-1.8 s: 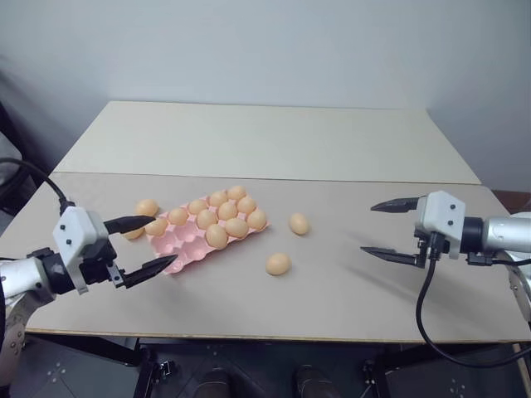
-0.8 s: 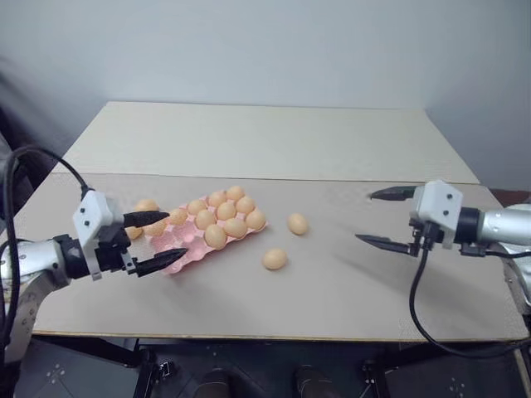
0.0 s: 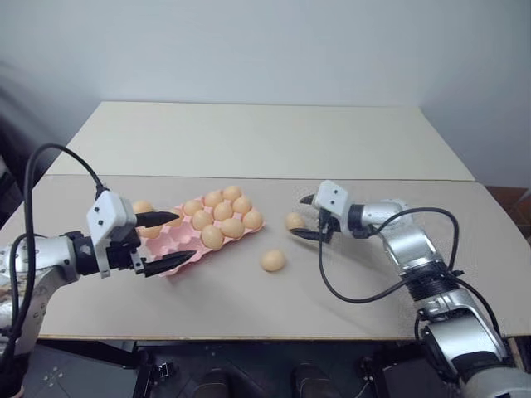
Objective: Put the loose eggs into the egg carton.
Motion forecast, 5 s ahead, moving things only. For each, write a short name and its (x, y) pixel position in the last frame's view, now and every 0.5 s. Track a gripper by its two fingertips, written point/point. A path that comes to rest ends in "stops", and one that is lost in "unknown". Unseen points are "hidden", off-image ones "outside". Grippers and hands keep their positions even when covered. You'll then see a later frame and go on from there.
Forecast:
brown egg: (295, 223) (294, 222) (293, 222) (294, 220) (260, 198) (210, 215) (182, 234) (180, 247) (184, 252) stops
brown egg: (127, 231) hidden hidden hidden (121, 232) stops
brown egg: (142, 210) (141, 210) (141, 211) (140, 211) (136, 212) (133, 213) (131, 214) (131, 214) (133, 213) stops
left gripper: (179, 216)/(197, 251) (186, 216)/(204, 251) (190, 216)/(207, 252) (189, 219)/(205, 255) (149, 232)/(169, 265) (127, 241)/(150, 272) (103, 249)/(129, 278) (83, 258)/(111, 283) (81, 257)/(110, 282) (94, 265)/(119, 292) (106, 274)/(128, 304)
right gripper: (299, 201)/(289, 231) (290, 200)/(280, 230) (291, 204)/(280, 231) (295, 207)/(284, 229) (263, 187)/(248, 206) (213, 203)/(199, 226) (185, 222)/(172, 247) (175, 222)/(164, 256) (175, 215)/(164, 255) (240, 222)/(230, 260) (301, 233)/(290, 269)

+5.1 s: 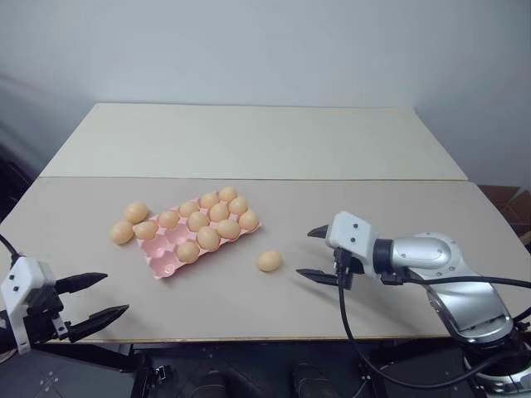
brown egg: (269, 261) (270, 260) (270, 260) (232, 233) (167, 244) (163, 255) (164, 259) (169, 259) stops
left gripper: (108, 275)/(129, 305) (114, 279)/(134, 309) (114, 281)/(134, 312) (112, 283)/(133, 313) (99, 287)/(121, 316) (96, 287)/(120, 316) (98, 284)/(122, 313) (92, 279)/(119, 305) (87, 272)/(116, 296) (82, 243)/(117, 262) (101, 224)/(133, 240)
right gripper: (307, 235)/(295, 270) (275, 235)/(263, 269) (271, 247)/(262, 269) (235, 219)/(224, 243) (173, 230)/(162, 256) (168, 243)/(159, 266) (154, 232)/(148, 272) (223, 227)/(215, 268) (273, 228)/(264, 268) (281, 226)/(269, 264) (285, 225)/(271, 262)

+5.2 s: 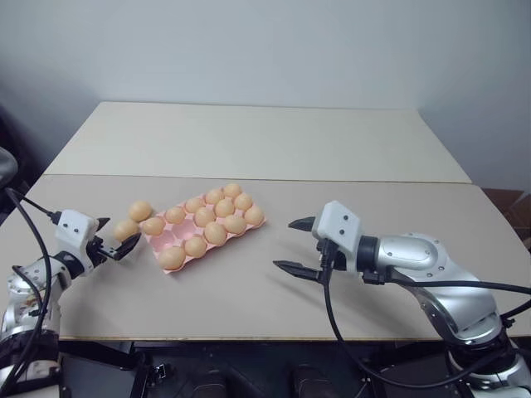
brown egg: (195, 246) (195, 246) (195, 246) (199, 245) (200, 245) (199, 245) (197, 245) (198, 245) (202, 245) (202, 245) (207, 241)
brown egg: (171, 258) (171, 258) (171, 258) (175, 256) (176, 256) (175, 256) (173, 257) (173, 257) (177, 255) (178, 255) (184, 253)
brown egg: (125, 231) (124, 230) (124, 231) (119, 232) (158, 228) (187, 226) (187, 227) (187, 227) (192, 226) stops
left gripper: (110, 218)/(141, 233) (119, 221)/(143, 230) (117, 221)/(140, 231) (118, 221)/(142, 233) (161, 210)/(177, 228) (196, 198)/(206, 221) (171, 199)/(187, 226) (107, 221)/(133, 244) (99, 202)/(130, 218) (134, 193)/(162, 206) (140, 193)/(168, 204)
right gripper: (288, 226)/(272, 261) (290, 223)/(272, 258) (290, 222)/(273, 257) (291, 222)/(274, 257) (293, 220)/(274, 255) (297, 220)/(275, 254) (297, 221)/(277, 257) (304, 221)/(289, 260) (305, 221)/(289, 258) (316, 211)/(295, 245) (323, 211)/(301, 245)

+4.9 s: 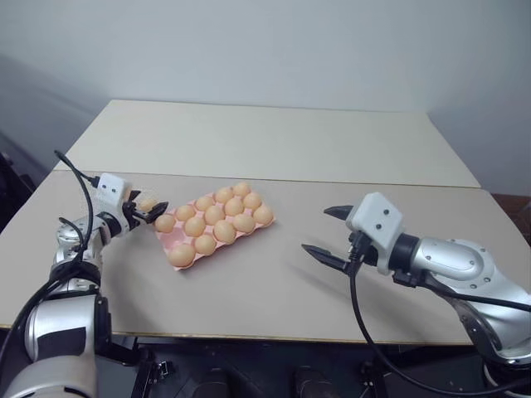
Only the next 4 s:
brown egg: (205, 245) (211, 231) stops
brown egg: (181, 255) (193, 246) stops
brown egg: (148, 206) (145, 207) (145, 208) (146, 209) (151, 210) (166, 212) (178, 233) stops
pink egg carton with eggs: (213, 226) (206, 216) stops
left gripper: (141, 191)/(168, 202) (139, 198)/(165, 207) (138, 200)/(162, 209) (140, 202)/(161, 211) (146, 201)/(169, 214) (163, 202)/(183, 218) (176, 202)/(183, 223) (153, 199)/(164, 221) (129, 223)/(142, 247)
right gripper: (324, 211)/(301, 245) (319, 212)/(297, 245) (316, 213)/(294, 246) (316, 213)/(294, 246) (315, 212)/(294, 246) (317, 215)/(296, 250) (319, 215)/(297, 251) (322, 217)/(302, 252) (334, 225)/(319, 263)

